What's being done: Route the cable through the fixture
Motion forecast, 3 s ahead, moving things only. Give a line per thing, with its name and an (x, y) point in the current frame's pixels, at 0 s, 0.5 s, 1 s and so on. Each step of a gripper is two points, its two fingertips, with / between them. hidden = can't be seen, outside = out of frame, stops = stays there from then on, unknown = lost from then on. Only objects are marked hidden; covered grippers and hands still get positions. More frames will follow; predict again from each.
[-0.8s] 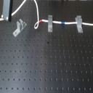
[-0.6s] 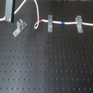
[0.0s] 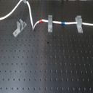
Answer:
white cable with colored bands: (38, 22) (38, 22) (39, 22) (39, 21) (40, 21) (41, 20) (42, 20)
robot gripper: (25, 3)/(26, 2) (21, 13)/(23, 12) (19, 16)/(20, 15) (16, 18)/(18, 16) (15, 20)/(16, 18) (12, 23)/(14, 22) (11, 25)/(12, 23)

